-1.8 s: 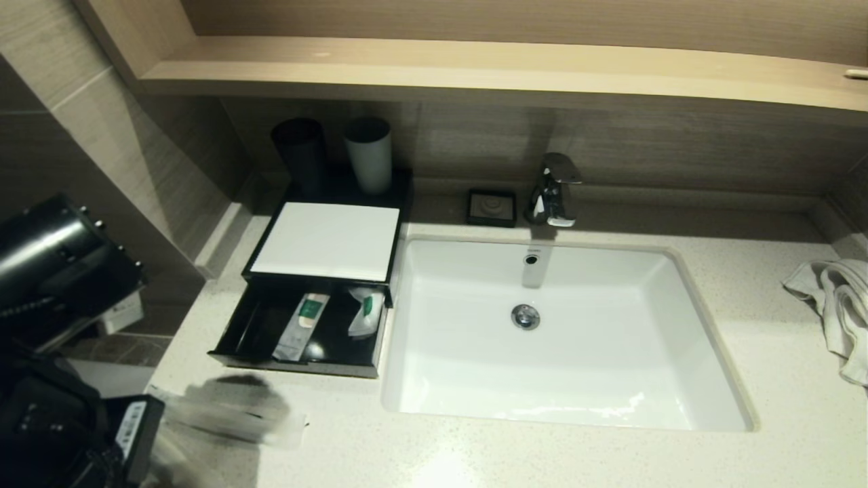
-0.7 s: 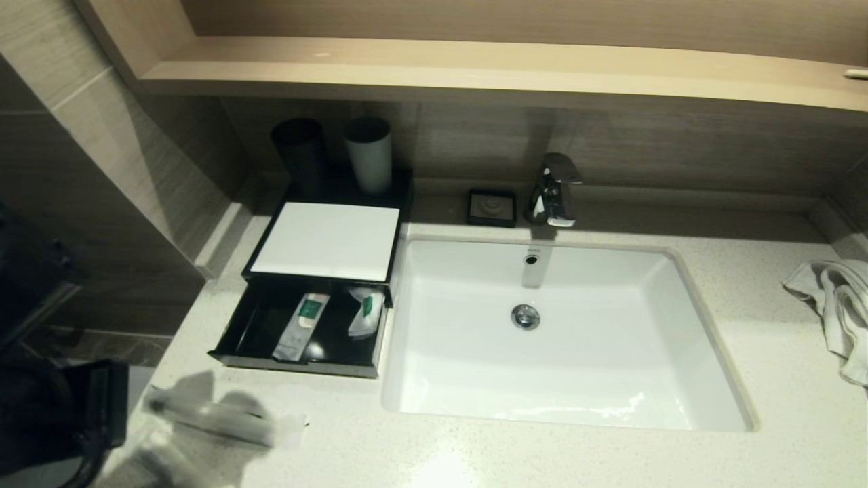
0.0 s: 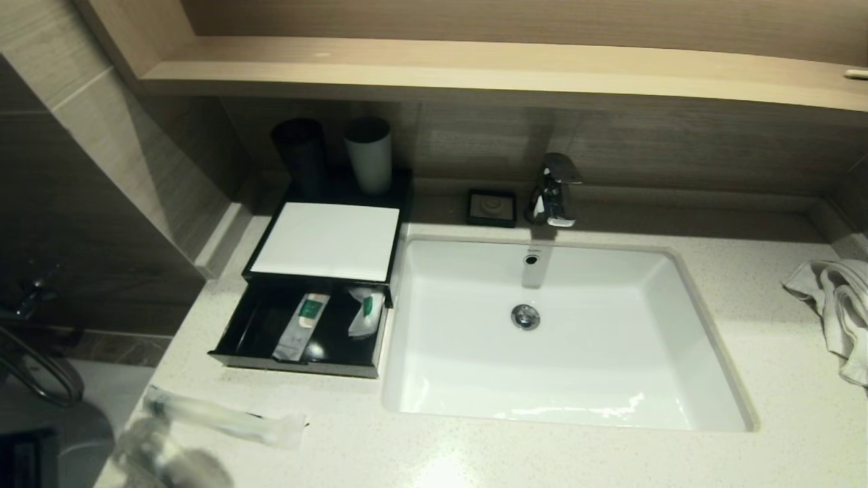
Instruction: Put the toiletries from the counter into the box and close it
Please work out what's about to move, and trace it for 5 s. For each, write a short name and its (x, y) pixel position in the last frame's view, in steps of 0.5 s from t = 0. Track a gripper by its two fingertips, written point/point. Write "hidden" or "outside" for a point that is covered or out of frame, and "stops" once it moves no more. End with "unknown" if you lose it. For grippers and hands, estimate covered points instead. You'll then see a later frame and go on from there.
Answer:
robot's left gripper: (45, 440)/(49, 439) (31, 455)/(34, 455) (92, 414)/(95, 413) (158, 358)/(161, 357) (112, 384)/(115, 383) (94, 420)/(98, 419) (112, 444)/(115, 444) (124, 449)/(127, 449) outside outside outside

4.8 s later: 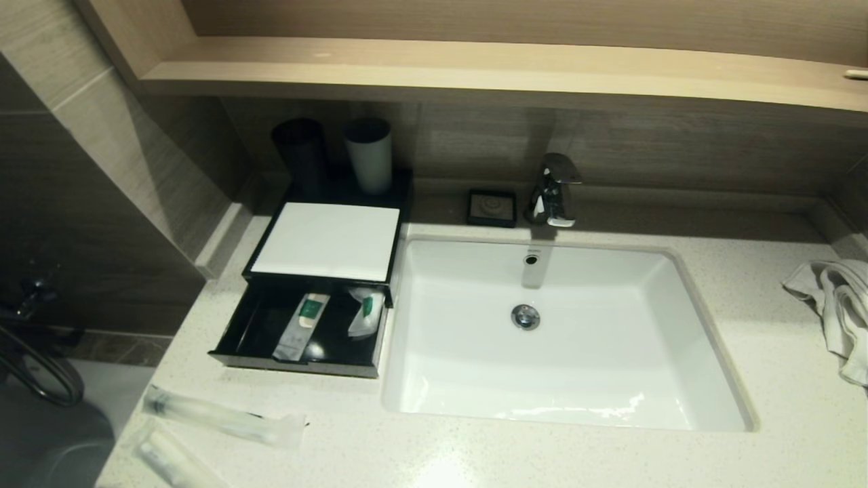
robot's left gripper: outside outside outside outside (169, 487)/(172, 486) outside outside outside outside outside (204, 486)/(206, 484)

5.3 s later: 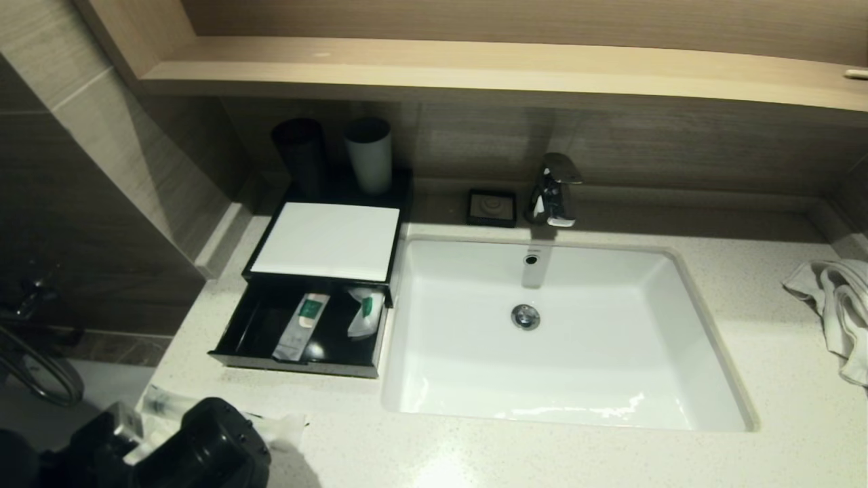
robot's left gripper: outside/(211, 487) outside/(242, 471) outside/(256, 465) outside/(264, 458) outside/(265, 458) outside/(264, 460) outside/(265, 454) outside/(264, 454) outside/(265, 459) outside/(267, 459) outside/(251, 481)

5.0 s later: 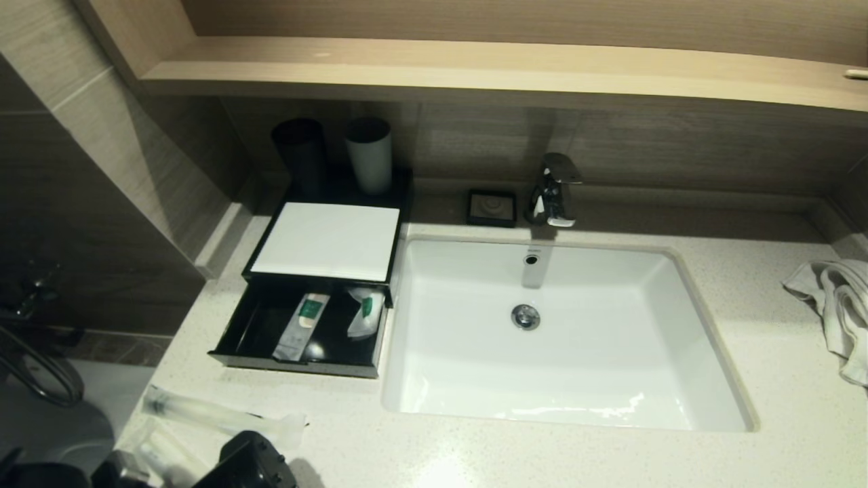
wrapped toothbrush packet: (187, 474) (173, 478) (159, 482) (143, 482) (140, 455) (144, 427) (167, 412) (176, 422) (183, 410) (178, 403) (162, 395)
robot's left gripper: outside/(251, 481) outside outside outside outside (134, 481)/(137, 480) (143, 477)/(146, 476) outside outside outside (90, 465)/(93, 466)

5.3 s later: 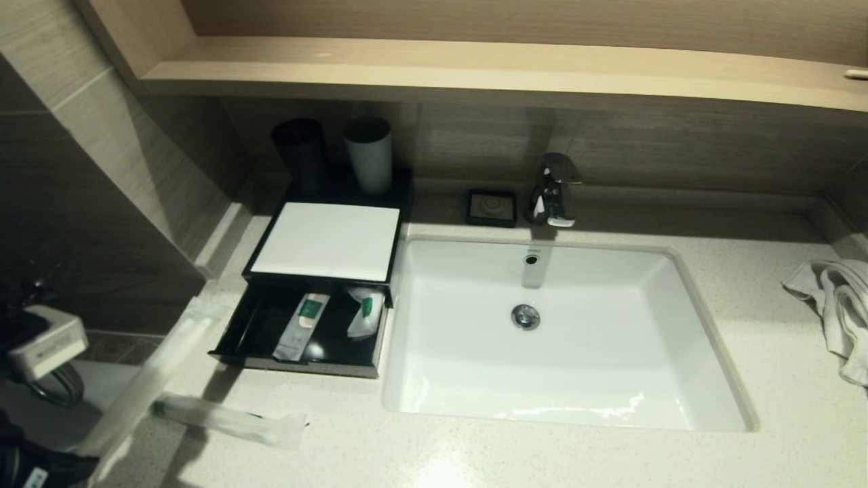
wrapped toothbrush packet: (151, 382) (170, 378) (192, 369) (210, 358) (226, 352) (240, 350) (255, 343) (272, 335) (281, 329) (288, 325) (293, 323)
robot's left gripper: (84, 460)/(86, 461) (108, 448)/(110, 449) (144, 416)/(147, 417) (170, 395)/(172, 396) (187, 387)/(188, 388) (203, 381)/(205, 382) (226, 364)/(228, 365) (247, 354)/(249, 355) (265, 340)/(267, 341) (275, 330)/(276, 331) (288, 319)/(290, 320)

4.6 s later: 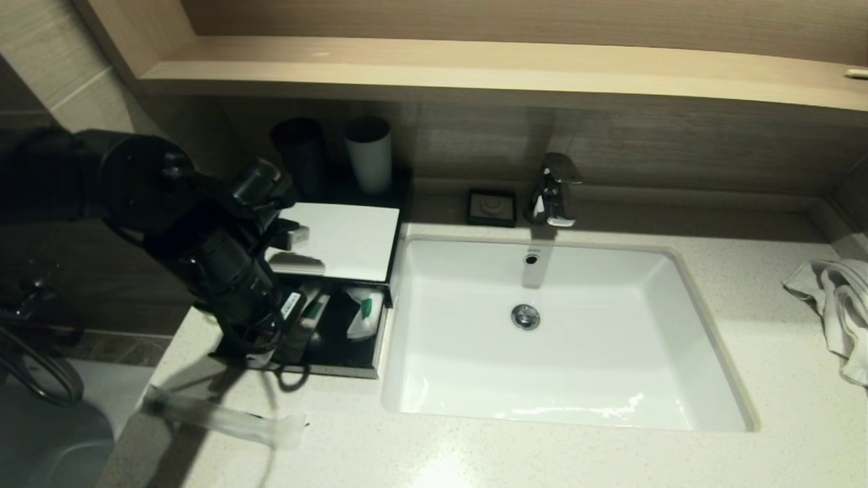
robot's left gripper: (277, 328)/(279, 328) (290, 318)/(292, 318) (295, 313)/(296, 313) (282, 297)/(318, 306) (262, 273)/(323, 284) (244, 267)/(280, 265) (224, 324)/(226, 323) (193, 391)/(195, 389) (203, 435)/(206, 433) (219, 453)/(222, 451) (239, 453)/(241, 451)

